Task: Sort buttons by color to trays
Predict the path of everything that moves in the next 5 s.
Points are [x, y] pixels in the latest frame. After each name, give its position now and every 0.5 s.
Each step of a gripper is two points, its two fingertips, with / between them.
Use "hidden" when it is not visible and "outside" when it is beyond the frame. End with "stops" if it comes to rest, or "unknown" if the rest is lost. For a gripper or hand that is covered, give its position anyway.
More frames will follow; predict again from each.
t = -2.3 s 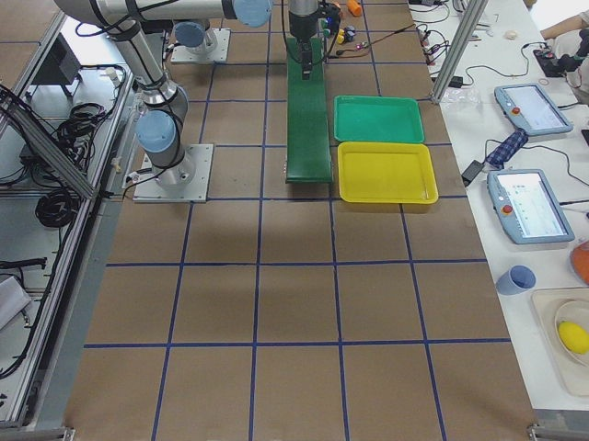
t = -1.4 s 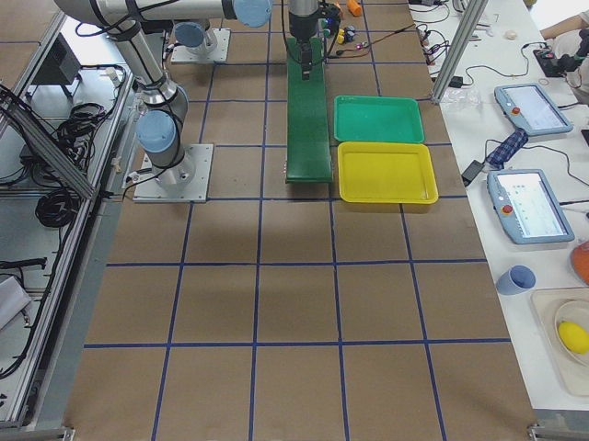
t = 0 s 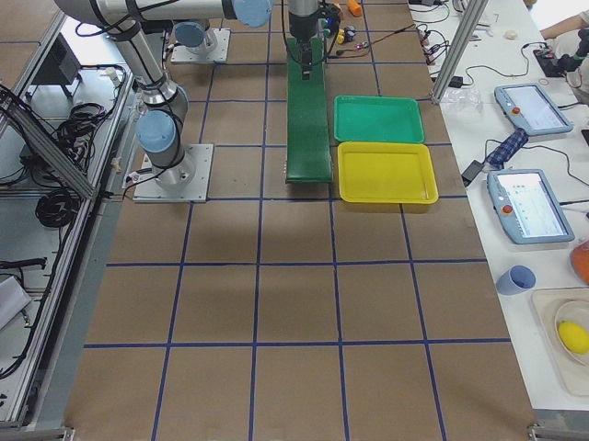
robot's left gripper: outside outside outside outside outside outside outside outside outside/[349, 1] outside/[355, 2] outside/[357, 2]

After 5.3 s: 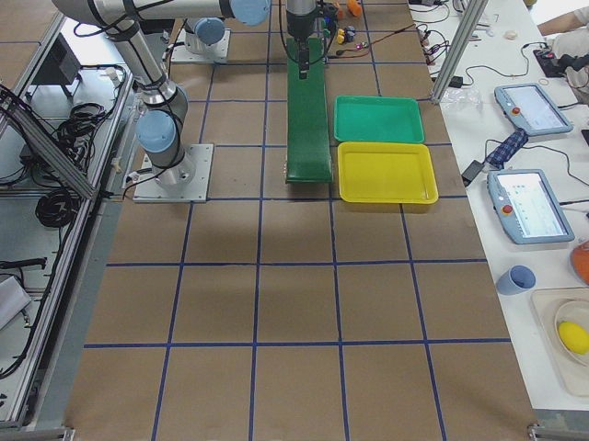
robot's left gripper: outside/[357, 4] [351, 0]/[357, 9] [351, 4]/[357, 13] [351, 5]/[357, 14] [351, 7]/[357, 16] [350, 9]/[356, 18] [354, 2]/[358, 9] [352, 4]/[353, 12] [330, 16]/[331, 23] [317, 29]/[317, 36] [311, 34]/[311, 41]

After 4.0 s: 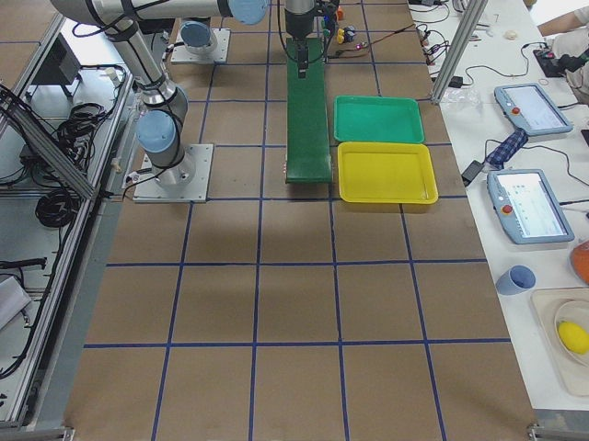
plain orange cylinder: hidden hidden hidden [310, 39] [309, 41] [308, 44] [308, 46] [308, 48] [308, 52] [309, 54] [309, 57]
robot's left gripper: [330, 15]/[331, 22] [317, 28]/[317, 35] [311, 34]/[311, 41] [310, 34]/[310, 42] [312, 29]/[312, 37] outside/[327, 9] outside outside/[345, 6] [344, 2]/[346, 12] [340, 3]/[341, 13] [338, 5]/[340, 14]

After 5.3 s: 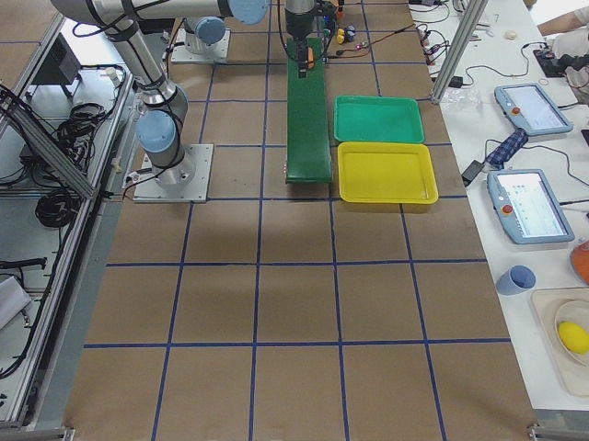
plain orange cylinder: [309, 58] [309, 60] [309, 63] [309, 66] [309, 69] [309, 72] [309, 74] [308, 77] [308, 80] [308, 82] [308, 85]
orange cylinder with white print: [337, 11] [337, 11] [336, 7] [336, 4] hidden hidden hidden [309, 40] [309, 42] [308, 44] [308, 47]
robot's left gripper: [338, 6]/[340, 15] [337, 10]/[339, 19] [337, 12]/[338, 21] [339, 5]/[340, 13] [335, 3]/[334, 11] [318, 25]/[317, 33] [312, 34]/[310, 42] [309, 34]/[307, 43] [314, 20]/[313, 29] outside/[326, 5] outside/[338, 6]

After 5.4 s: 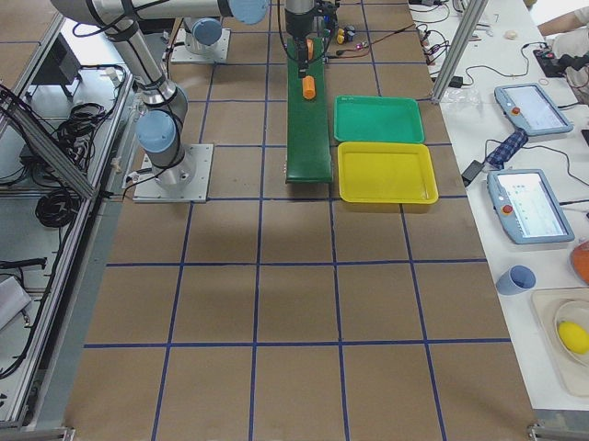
plain orange cylinder: [308, 87] [308, 90] [308, 93] [308, 96] [308, 99] [308, 102] [308, 105] [309, 108] [309, 110] [309, 113] [309, 116]
orange cylinder with white print: [308, 49] [308, 51] [308, 54] [308, 56] [308, 59] [308, 61] [308, 64] [308, 67] [308, 70] [308, 73] [308, 75]
robot's left gripper: [334, 4]/[337, 11] [332, 10]/[335, 18] [331, 17]/[334, 24] [331, 21]/[334, 27] [332, 18]/[333, 21] [329, 10]/[329, 13] [319, 27]/[318, 30] [315, 36]/[314, 40] [312, 38]/[310, 42] [314, 27]/[312, 37] [320, 8]/[322, 17]

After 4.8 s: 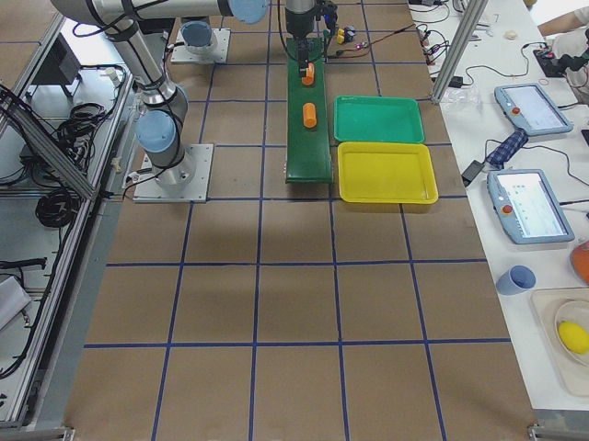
plain orange cylinder: [309, 115] [310, 118] [310, 121] [310, 125] [310, 127] [310, 130] [310, 133] [310, 137] [310, 140] [310, 143] [311, 147]
orange cylinder with white print: [308, 74] [308, 77] [308, 80] [308, 82] [308, 85] [308, 87] [308, 90] [308, 92] [308, 95] [309, 98] [309, 101]
dark button with green cap: [307, 45] [307, 47] [307, 50] [307, 52] [307, 54] [307, 57] [307, 59] [307, 61] [307, 64] [307, 66] [307, 69]
robot's left gripper: [319, 13]/[319, 23] [323, 7]/[326, 16] [333, 12]/[336, 21] [337, 18]/[341, 26] [336, 25]/[339, 31] [334, 27]/[338, 33] [334, 30]/[335, 33] [334, 21]/[336, 24] [333, 16]/[333, 19] [327, 30]/[325, 33] [320, 38]/[318, 41]

